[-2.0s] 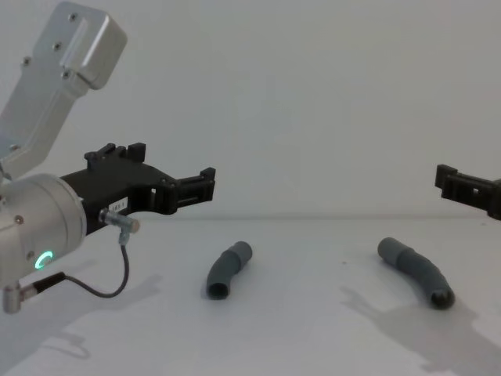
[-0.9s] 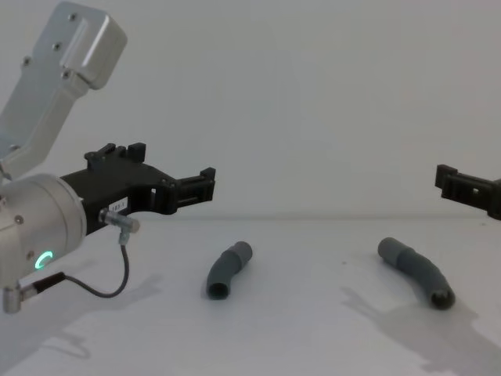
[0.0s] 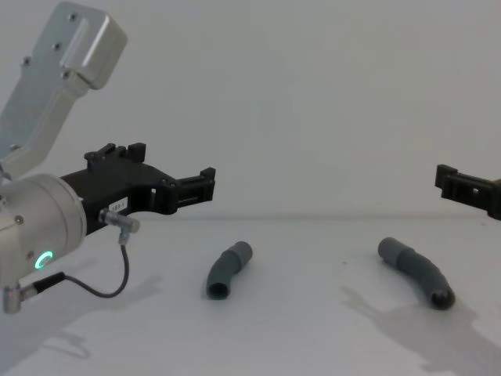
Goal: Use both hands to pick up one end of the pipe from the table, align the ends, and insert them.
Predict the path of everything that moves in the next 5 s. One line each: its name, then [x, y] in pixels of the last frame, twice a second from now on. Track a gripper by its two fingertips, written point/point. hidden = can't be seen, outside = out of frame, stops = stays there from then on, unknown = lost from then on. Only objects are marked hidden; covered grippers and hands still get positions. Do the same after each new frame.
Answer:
robot's left gripper: [145, 149]/[210, 175] [145, 149]/[210, 175] [145, 149]/[210, 175] [158, 159]/[219, 181] [180, 181]/[236, 196] [195, 184]/[249, 201] [196, 196]/[248, 217] [194, 214]/[248, 230] [197, 238]/[252, 249] [201, 254]/[255, 264] [212, 257]/[265, 269]

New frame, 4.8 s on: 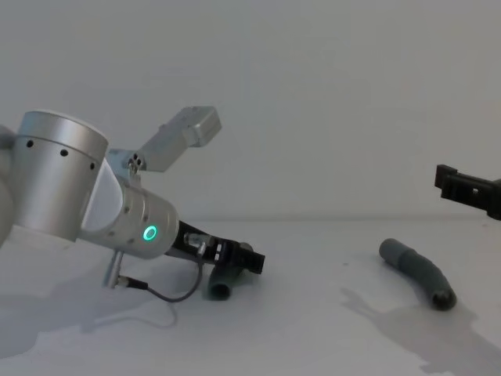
robot's left gripper: [208, 257]/[260, 269] [217, 252]/[268, 266] [210, 224]/[260, 244] [210, 215]/[260, 236] [211, 230]/[262, 249] [214, 233]/[266, 251] [213, 249]/[266, 267] [215, 254]/[264, 272] [225, 259]/[252, 268] [228, 260]/[247, 267] [228, 260]/[247, 267]

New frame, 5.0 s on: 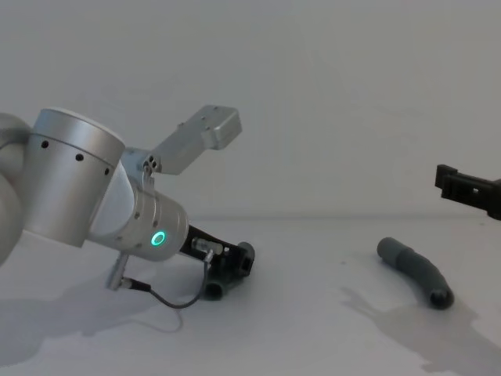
robot's right gripper: [440, 172]/outside [440, 172]/outside [437, 172]/outside [420, 171]/[485, 159] [406, 180]/[466, 171] [397, 204]/[453, 196] [390, 224]/[444, 214] [384, 235]/[438, 224] [386, 237]/[440, 227] [391, 245]/[445, 238] [381, 247]/[432, 240]

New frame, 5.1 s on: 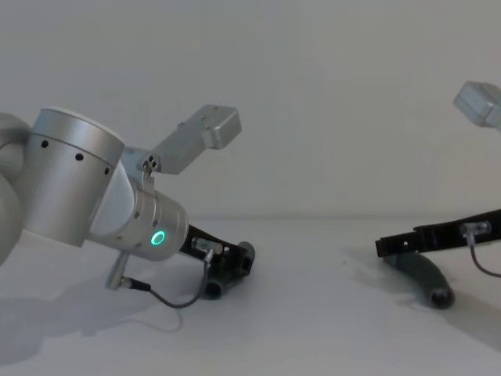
gray hose with white connector: [228, 269] [228, 269] [228, 269] [228, 269] [228, 269] [228, 269] [228, 269] [230, 265] [236, 252] [243, 240] [260, 214]
gray corrugated hose: [419, 269] [419, 269] [419, 269] [419, 269] [419, 269] [423, 270] [424, 270] [425, 270] [425, 269] [426, 268] [438, 249]
robot's left gripper: [228, 260]/[247, 267] [228, 261]/[247, 267] [228, 261]/[247, 267] [228, 260]/[247, 267] [228, 260]/[247, 267] [228, 261]/[247, 267] [228, 261]/[247, 267] [228, 261]/[247, 267] [228, 261]/[247, 267] [240, 240]/[258, 248] [274, 198]/[290, 206]
robot's right gripper: [380, 248]/[431, 241] [380, 257]/[430, 247] [381, 260]/[430, 249] [382, 265]/[430, 251] [385, 268]/[427, 253] [398, 264]/[416, 257] [401, 262]/[414, 258] [402, 263]/[414, 258] [402, 263]/[414, 258] [402, 262]/[414, 258] [411, 249]/[423, 243]

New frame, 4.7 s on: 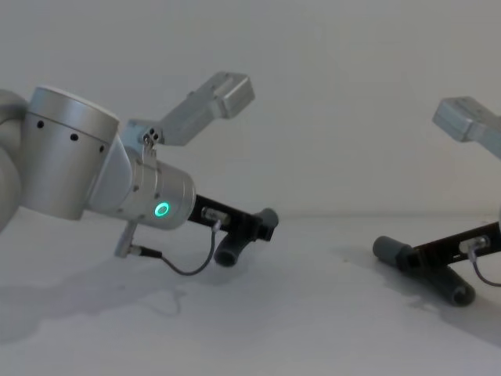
gray hose with white connector: [245, 235] [271, 201] [292, 174] [298, 176] [304, 179] [307, 183] [306, 187] [303, 188] stops
gray corrugated hose: [426, 268] [446, 236] [465, 207] [478, 186] [491, 166] [487, 165] [471, 178] [456, 172] [449, 170] [446, 171] [448, 166]
robot's left gripper: [253, 224]/[271, 231] [287, 183]/[302, 192] [314, 159]/[327, 173] [331, 156]/[339, 176] [329, 162]/[335, 184] [324, 168]/[329, 192] [323, 172]/[329, 196] [321, 173]/[326, 198] stops
robot's right gripper: [403, 261]/[415, 257] [419, 234]/[431, 227] [439, 203]/[449, 192] [458, 180]/[464, 165] [482, 162]/[484, 144] [469, 177]/[468, 157] [447, 186]/[445, 165] [432, 181]/[431, 160] [425, 179]/[424, 157] [423, 179]/[422, 157] [425, 174]/[424, 153]

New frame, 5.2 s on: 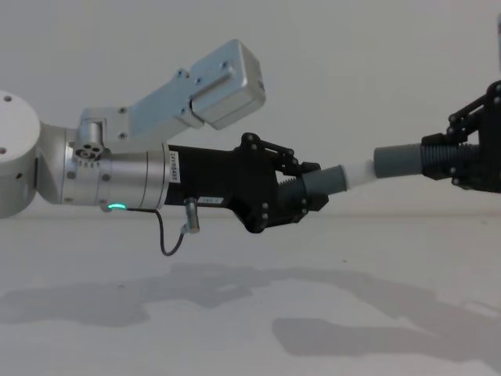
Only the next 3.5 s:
gray corrugated hose: [451, 160] [451, 155] [452, 157] [452, 158] [447, 163] [441, 168] [438, 170] [436, 171]
robot's right gripper: [427, 168]/[426, 147] [427, 163]/[426, 142] [435, 159]/[434, 139] [429, 167]/[427, 147] [423, 176]/[422, 156] [417, 177]/[415, 157] [414, 179]/[412, 159] [412, 180]/[410, 160]

